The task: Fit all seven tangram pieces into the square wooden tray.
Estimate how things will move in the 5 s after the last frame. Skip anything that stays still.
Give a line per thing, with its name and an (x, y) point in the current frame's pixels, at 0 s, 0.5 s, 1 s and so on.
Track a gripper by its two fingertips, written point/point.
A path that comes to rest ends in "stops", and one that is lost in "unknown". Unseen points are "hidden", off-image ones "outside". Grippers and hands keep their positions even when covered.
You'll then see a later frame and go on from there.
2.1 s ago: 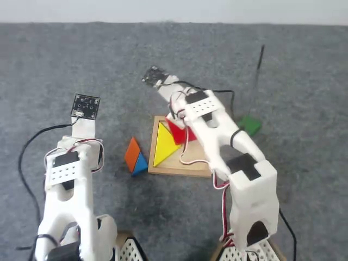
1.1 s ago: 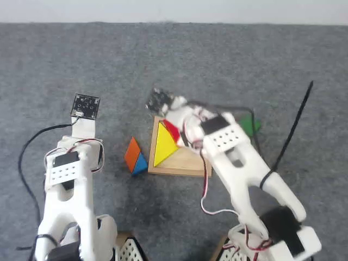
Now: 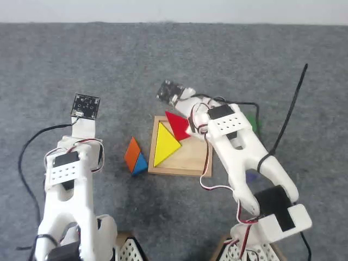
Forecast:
red triangle: (182, 126) (181, 131) (182, 132) (181, 132) (182, 129) (182, 129) (182, 129) (172, 130) (170, 129) (167, 128) (167, 128)
yellow triangle: (165, 145) (165, 145) (165, 145) (165, 145) (165, 145) (165, 145) (165, 145) (159, 148) (156, 147) (152, 146) (152, 146)
square wooden tray: (181, 146) (181, 146) (181, 146) (181, 146) (181, 146) (181, 146) (181, 146) (176, 146) (173, 146) (170, 145) (169, 145)
small blue triangle: (140, 165) (140, 165) (140, 165) (140, 165) (140, 165) (140, 165) (140, 165) (139, 166) (136, 167) (133, 168) (133, 169)
left gripper: (87, 157)/(91, 157) (87, 157)/(91, 157) (87, 157)/(91, 157) (87, 157)/(91, 157) (87, 157)/(91, 157) (87, 157)/(91, 157) (87, 157)/(91, 157) (87, 157)/(91, 157) (88, 156)/(93, 157) (90, 156)/(95, 157) (109, 152)/(117, 161)
right gripper: (200, 126)/(196, 130) (190, 127)/(187, 131) (194, 116)/(190, 121) (194, 132)/(191, 136) (198, 134)/(194, 137) (212, 134)/(207, 138) (213, 140)/(208, 141) (209, 131)/(204, 133) (205, 129)/(200, 130) (202, 128)/(197, 128) (223, 123)/(218, 123)

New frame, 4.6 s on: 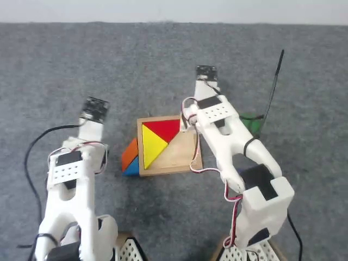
orange parallelogram: (129, 154) (129, 154) (129, 154) (128, 153) (127, 152) (126, 148) (125, 145) (122, 141) (115, 129) hidden hidden
left gripper: (90, 156)/(96, 157) (113, 151)/(123, 162) (120, 148)/(130, 161) (120, 147)/(131, 159) (121, 145)/(131, 157) (118, 142)/(126, 161) (119, 138)/(126, 158) (118, 135)/(124, 148) (121, 125)/(129, 135) (162, 130)/(174, 135) (173, 135)/(186, 138)
right gripper: (201, 127)/(196, 127) (229, 122)/(224, 122) (259, 133)/(254, 133) stops

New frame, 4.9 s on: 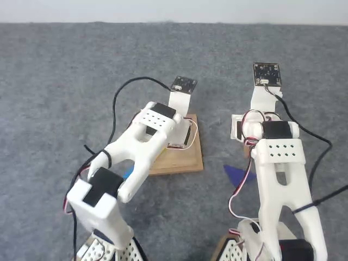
left gripper: (172, 134)/(185, 138) (177, 137)/(190, 140) (181, 140)/(194, 144) (183, 140)/(195, 150) (180, 138)/(192, 149) (179, 136)/(191, 145) (179, 137)/(191, 146) (179, 137)/(193, 151) (180, 138)/(191, 150) (179, 137)/(190, 148) (179, 140)/(188, 150)

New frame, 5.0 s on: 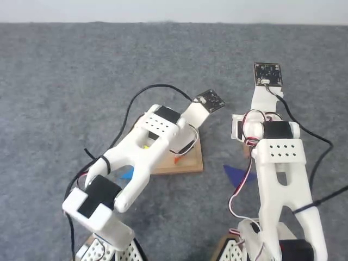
left gripper: (179, 140)/(188, 150) (178, 140)/(189, 157) (177, 139)/(188, 154) (177, 139)/(187, 152) (177, 139)/(188, 152) (178, 141)/(189, 155) (180, 144)/(190, 162) (181, 146)/(190, 165) (181, 144)/(191, 160) (181, 143)/(192, 156) (181, 142)/(193, 156)
right gripper: (259, 133)/(254, 133) (259, 133)/(254, 133) (259, 133)/(254, 133) (260, 133)/(255, 133) (261, 133)/(257, 133) (264, 133)/(259, 133) (266, 134)/(261, 133) stops

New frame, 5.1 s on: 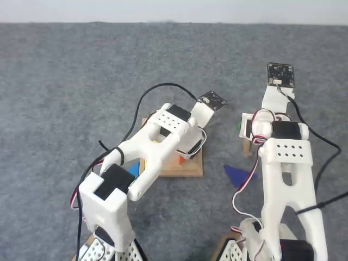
orange parallelogram: (188, 147) (188, 146) (186, 144) (186, 144) (186, 144) hidden hidden hidden (188, 139) stops
left gripper: (182, 141)/(194, 156) (182, 141)/(193, 151) (176, 137)/(187, 147) (143, 134)/(154, 138) (86, 141)/(95, 140) (86, 152)/(93, 152) (87, 158)/(92, 159) stops
right gripper: (268, 134)/(263, 133) (268, 134)/(263, 133) (268, 134)/(263, 133) (264, 135)/(259, 134) (227, 139)/(222, 140) (198, 143)/(194, 146) (188, 145)/(184, 149) (204, 144)/(200, 149) (221, 143)/(217, 148) (242, 157)/(239, 168) (252, 168)/(250, 185)

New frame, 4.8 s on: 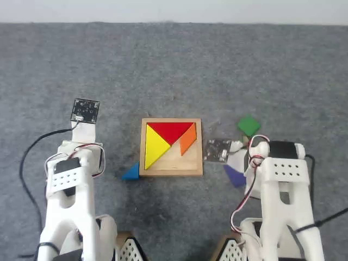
right gripper: (256, 167)/(253, 182) (246, 170)/(246, 189) (240, 169)/(243, 191) (239, 169)/(239, 188) (239, 170)/(242, 190) (240, 170)/(243, 188) (242, 170)/(243, 185) (245, 169)/(244, 183) (250, 173)/(250, 187) (255, 178)/(256, 192) (260, 180)/(262, 195)

